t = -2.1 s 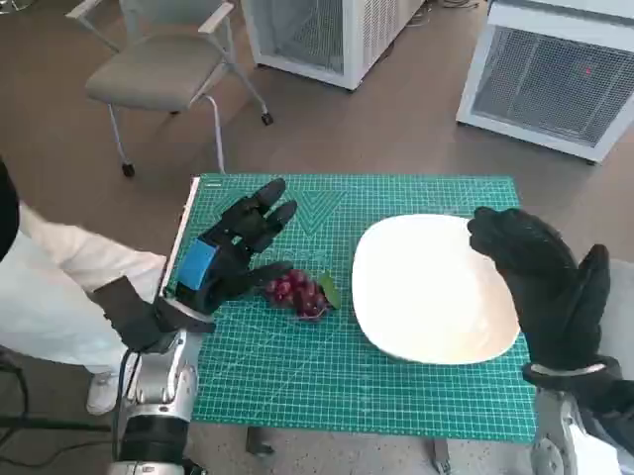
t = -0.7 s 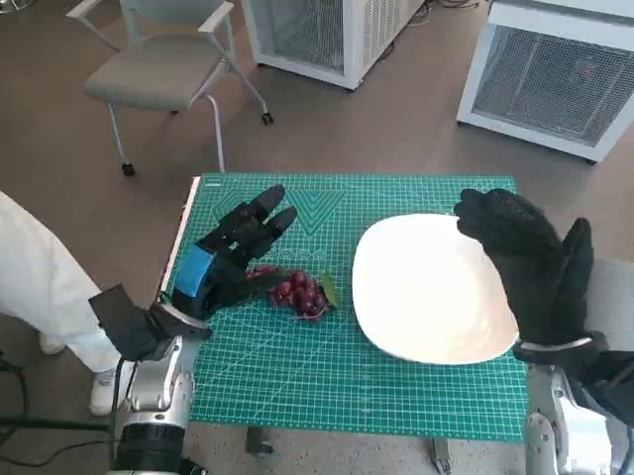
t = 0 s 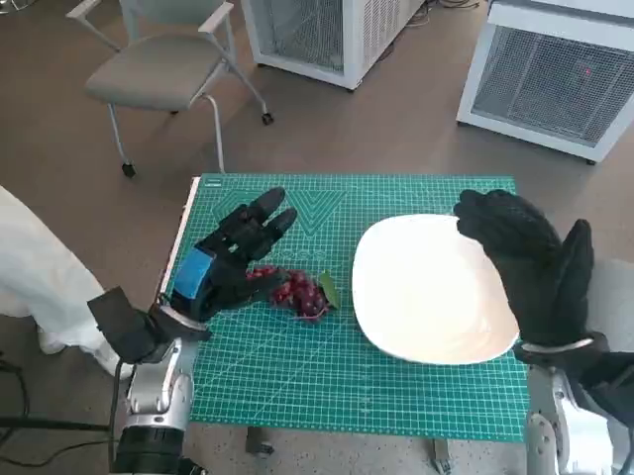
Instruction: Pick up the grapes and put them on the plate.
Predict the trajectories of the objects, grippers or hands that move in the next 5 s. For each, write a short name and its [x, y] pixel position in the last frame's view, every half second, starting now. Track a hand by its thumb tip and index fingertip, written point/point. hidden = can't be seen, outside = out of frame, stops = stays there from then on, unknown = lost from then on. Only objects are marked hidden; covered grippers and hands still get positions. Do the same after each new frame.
left black-gloved robot hand: [285, 276]/[295, 212] [282, 283]/[289, 216] [280, 289]/[282, 220] [275, 303]/[276, 213] [266, 321]/[279, 225] [274, 324]/[294, 230] [285, 317]/[307, 230] [295, 309]/[314, 235] [295, 310]/[312, 247] [295, 308]/[311, 250] [294, 304]/[309, 257]
right black-gloved robot hand: [582, 222]/[465, 194] [580, 225]/[462, 198] [578, 229]/[459, 201] [580, 230]/[459, 201] [582, 233]/[461, 203] [586, 234]/[465, 204] [589, 233]/[468, 204] stops

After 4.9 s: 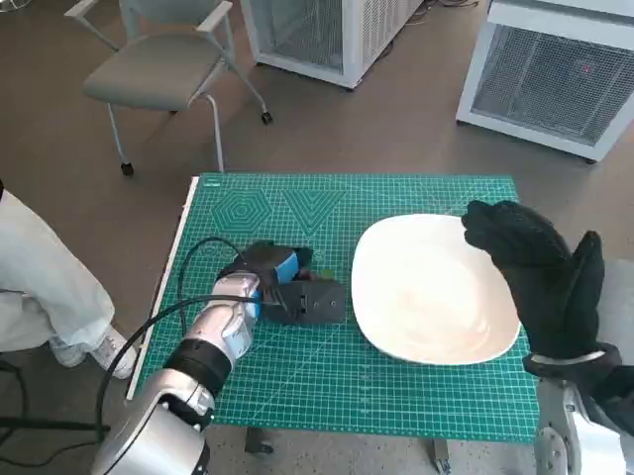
bunch of red grapes: [285, 290] [285, 290] hidden hidden [288, 263] [293, 251] [298, 242] [313, 246] [375, 233] [427, 225] [437, 239]
left black-gloved robot hand: [294, 305]/[310, 254] [291, 299]/[307, 267] [289, 299]/[306, 269] [287, 299]/[304, 271] [291, 274]/[310, 246] [295, 257]/[320, 224] [293, 252]/[324, 213] [308, 254]/[341, 218] [370, 243]/[406, 208] [422, 237]/[460, 203] [432, 247]/[468, 219]
right black-gloved robot hand: [592, 234]/[472, 205] [593, 235]/[472, 205] [592, 234]/[471, 205] [590, 234]/[471, 205] [590, 231]/[470, 202] [590, 231]/[470, 202] [592, 232]/[471, 202] [595, 234]/[473, 202] [602, 239]/[479, 205] [610, 244]/[486, 208] [618, 248]/[493, 209]

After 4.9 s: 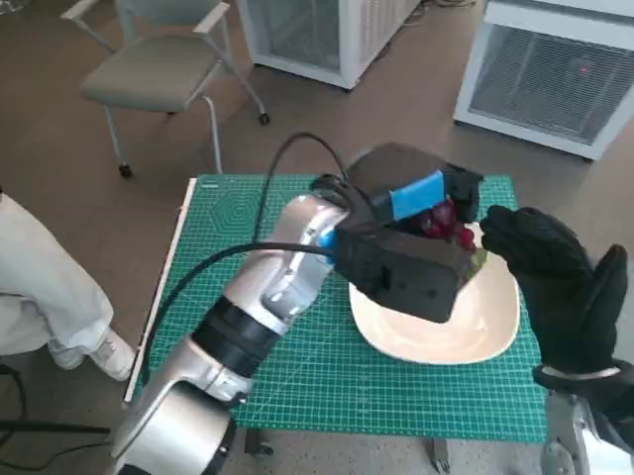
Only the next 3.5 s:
bunch of red grapes: [437, 235] [436, 255] [437, 283] stops
left black-gloved robot hand: [432, 244]/[469, 215] [432, 258]/[466, 234] [433, 262]/[482, 206] [409, 254]/[446, 186] [385, 245]/[409, 166] [354, 255]/[373, 182] [323, 264]/[338, 197] [292, 273]/[302, 213]
right black-gloved robot hand: [618, 247]/[492, 209] [618, 250]/[493, 211] [618, 252]/[493, 212] [616, 253]/[491, 213] [613, 254]/[488, 215] [610, 251]/[486, 213] [607, 247]/[484, 211] [604, 243]/[481, 209]

